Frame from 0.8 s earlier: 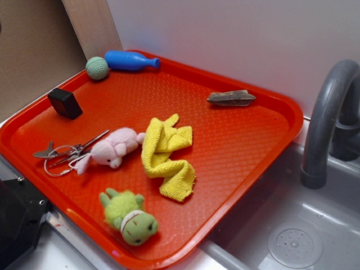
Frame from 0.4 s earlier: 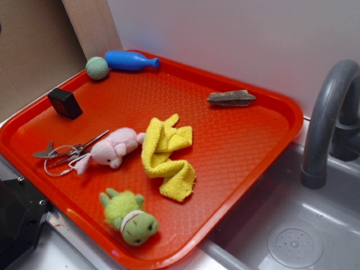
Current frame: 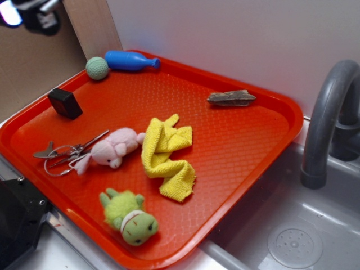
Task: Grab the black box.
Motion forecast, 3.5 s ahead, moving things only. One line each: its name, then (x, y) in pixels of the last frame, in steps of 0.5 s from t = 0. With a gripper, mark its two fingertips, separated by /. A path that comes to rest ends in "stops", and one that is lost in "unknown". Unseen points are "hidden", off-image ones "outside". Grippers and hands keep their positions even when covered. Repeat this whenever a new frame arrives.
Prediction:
black box: (65, 103) (65, 103) (65, 103) (65, 103) (66, 103) (68, 103) (60, 86) (51, 69)
robot's right gripper: (26, 22)/(57, 27) (54, 54)/(92, 51) (20, 86)/(61, 72) (15, 83)/(55, 65) (43, 108)/(75, 92) (60, 109)/(82, 97) (55, 102)/(75, 91) (46, 54)/(69, 43)

